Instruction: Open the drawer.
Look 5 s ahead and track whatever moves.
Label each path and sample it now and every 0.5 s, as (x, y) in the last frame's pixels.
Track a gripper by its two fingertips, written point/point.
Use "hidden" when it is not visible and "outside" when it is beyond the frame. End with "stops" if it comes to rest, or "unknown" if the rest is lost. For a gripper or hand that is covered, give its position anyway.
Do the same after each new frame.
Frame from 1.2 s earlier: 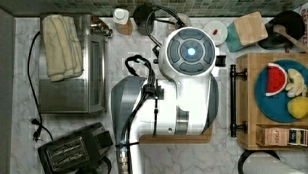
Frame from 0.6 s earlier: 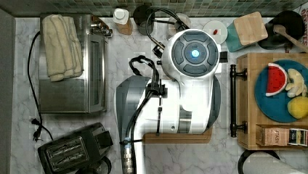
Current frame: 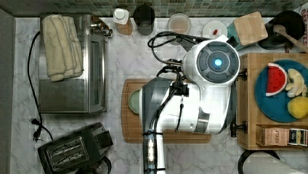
wooden drawer with black handle: (271, 101) (271, 101) (271, 101) (271, 101) (271, 101) (271, 101) (271, 101) (271, 101) (271, 101) (271, 101) (264, 101)
robot gripper: (186, 79)/(208, 66) (203, 87)/(222, 72) (218, 92)/(237, 77) (222, 95)/(240, 81) (218, 96)/(236, 83) (221, 100)/(238, 87) (227, 106)/(244, 93) (231, 112)/(247, 99) (226, 115)/(242, 103) (229, 112)/(237, 106) (223, 113)/(229, 109)

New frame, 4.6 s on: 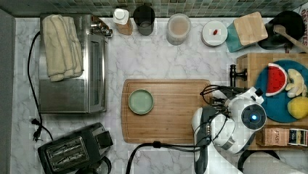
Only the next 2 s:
wooden drawer with black handle: (271, 101) (262, 101) (249, 101) (231, 101) (220, 101)
robot gripper: (231, 111)/(236, 107) (221, 114)/(227, 110) (208, 112)/(213, 108) (190, 107)/(195, 102) (179, 104)/(185, 100)

